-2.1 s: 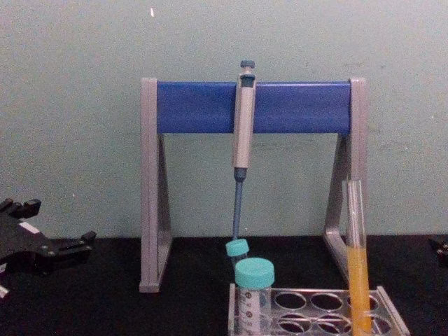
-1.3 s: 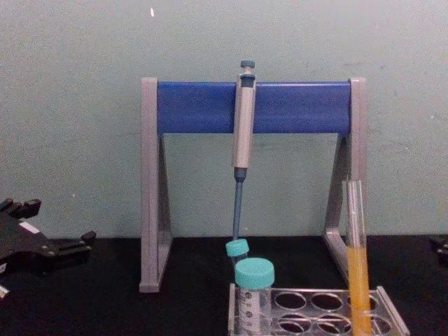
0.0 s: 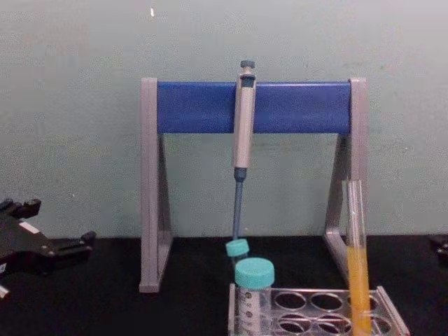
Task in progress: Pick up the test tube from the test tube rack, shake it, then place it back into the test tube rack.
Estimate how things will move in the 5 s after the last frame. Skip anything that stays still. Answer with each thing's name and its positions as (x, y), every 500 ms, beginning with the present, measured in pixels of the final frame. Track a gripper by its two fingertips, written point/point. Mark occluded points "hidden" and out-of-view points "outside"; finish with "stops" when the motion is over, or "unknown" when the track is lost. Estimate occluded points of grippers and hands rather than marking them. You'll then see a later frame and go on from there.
robot's right gripper: (433, 241)/outside (433, 241)/outside (433, 241)/outside (431, 241)/outside (408, 253)/outside (375, 262)/(418, 244) (334, 264)/(376, 247) (321, 259)/(364, 244) (320, 259)/(363, 243) (324, 257)/(358, 244) (336, 253)/(349, 248)

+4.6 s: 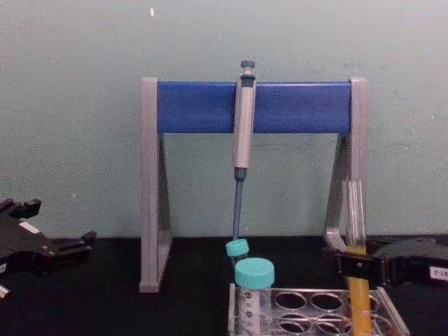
glass test tube with orange liquid: (358, 268) (359, 268) (361, 267) (362, 263) (370, 231) (372, 193) (349, 164) (345, 163) (366, 182) (341, 194) (332, 180)
robot's right gripper: (326, 256)/(356, 245) (338, 252)/(348, 248) (338, 252)/(348, 249) (338, 249)/(348, 245) (347, 232)/(357, 227) (352, 177)/(363, 173) (323, 150)/(334, 146) (321, 149)/(332, 145) (356, 170)/(367, 166) (307, 183)/(317, 179) (312, 161)/(323, 157)

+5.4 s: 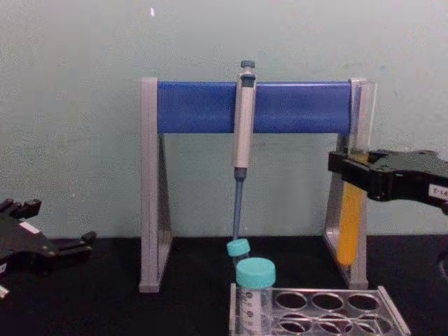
glass test tube with orange liquid: (356, 175) (381, 187) (354, 199) (330, 189) (344, 177) (367, 183) (360, 198) (334, 199) (333, 182) (351, 177) (351, 177)
robot's right gripper: (334, 161)/(345, 158) (356, 174)/(367, 169) (328, 190)/(338, 185) (300, 172)/(311, 169) (325, 162)/(336, 158) (341, 168)/(352, 164) (349, 188)/(360, 183) (299, 187)/(310, 182) (316, 163)/(327, 160) (331, 162)/(343, 160) (330, 163)/(341, 161)

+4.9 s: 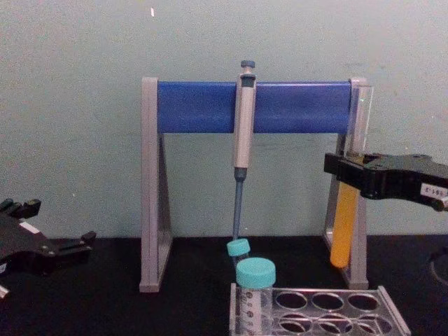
glass test tube with orange liquid: (351, 177) (350, 179) (351, 178) (362, 185) (372, 202) (375, 212) (377, 215) (376, 223) (372, 237) (368, 250) (367, 257)
robot's right gripper: (330, 163)/(341, 161) (328, 165)/(340, 162) (327, 164)/(339, 161) (339, 166)/(351, 163) (347, 191)/(358, 186) (349, 197)/(361, 192) (352, 200)/(364, 196) (352, 207)/(363, 203) (348, 220)/(359, 216) (344, 233)/(356, 229) (343, 244)/(354, 240)

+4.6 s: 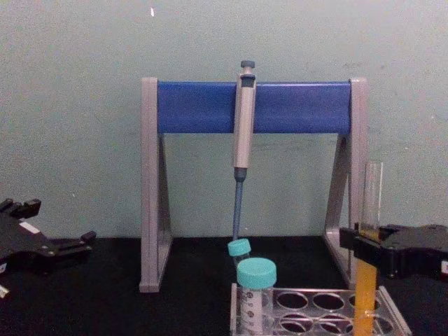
glass test tube with orange liquid: (367, 253) (367, 258) (366, 263) (365, 268) stops
robot's right gripper: (344, 236)/(355, 231) (343, 246)/(354, 241) (343, 251)/(354, 247) (339, 251)/(356, 245) (328, 254)/(365, 240) (327, 256)/(372, 239) (359, 257)/(405, 241) (411, 253)/outside (415, 288)/outside (407, 306)/outside (407, 304)/outside

